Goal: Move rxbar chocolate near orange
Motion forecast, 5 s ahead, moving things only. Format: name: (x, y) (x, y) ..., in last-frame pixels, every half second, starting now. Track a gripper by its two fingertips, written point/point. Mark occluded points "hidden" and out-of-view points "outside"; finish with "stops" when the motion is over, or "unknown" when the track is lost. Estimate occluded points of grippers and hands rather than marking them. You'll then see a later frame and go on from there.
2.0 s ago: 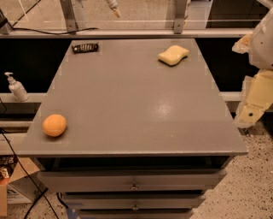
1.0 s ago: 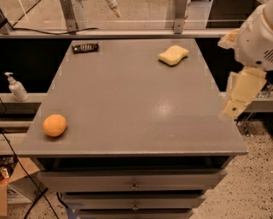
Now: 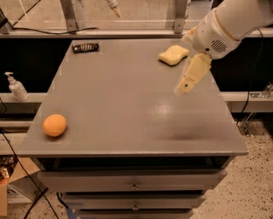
robot gripper: (178, 92)/(183, 39) (163, 82)/(170, 37) (154, 74)/(163, 33) (142, 74)/(153, 34) (124, 71)/(137, 32) (106, 68)/(123, 34) (91, 63)/(111, 35) (91, 63)/(112, 36) (88, 64)/(110, 37) (83, 62)/(104, 40) (78, 59)/(99, 40)

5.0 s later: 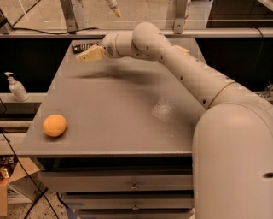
black rxbar chocolate bar: (85, 48) (85, 48) (85, 48) (85, 48) (85, 48) (85, 48) (85, 48) (78, 50) (76, 50) (78, 52) (79, 56)
robot gripper: (78, 59)/(99, 40) (74, 56)/(93, 41) (71, 55)/(90, 40) (69, 53)/(87, 40) (69, 53)/(86, 41) (70, 54)/(87, 42) (71, 55)/(87, 42) (78, 52)/(84, 46) (80, 51)/(84, 47) (82, 50)/(84, 47) (85, 50)/(84, 47)

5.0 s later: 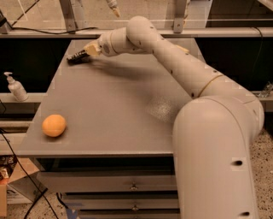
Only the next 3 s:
black rxbar chocolate bar: (79, 56) (78, 67) (76, 81) (74, 98) (73, 112) (73, 112) (72, 109)
orange: (54, 125) (54, 125) (54, 125) (53, 126) (50, 130) (51, 128) (57, 126)
robot gripper: (85, 50)/(84, 47) (85, 60)/(84, 56) (84, 73)/(83, 69) (84, 88)/(83, 84) (84, 102)/(83, 98) (82, 103)/(83, 95) (77, 104)/(86, 86)

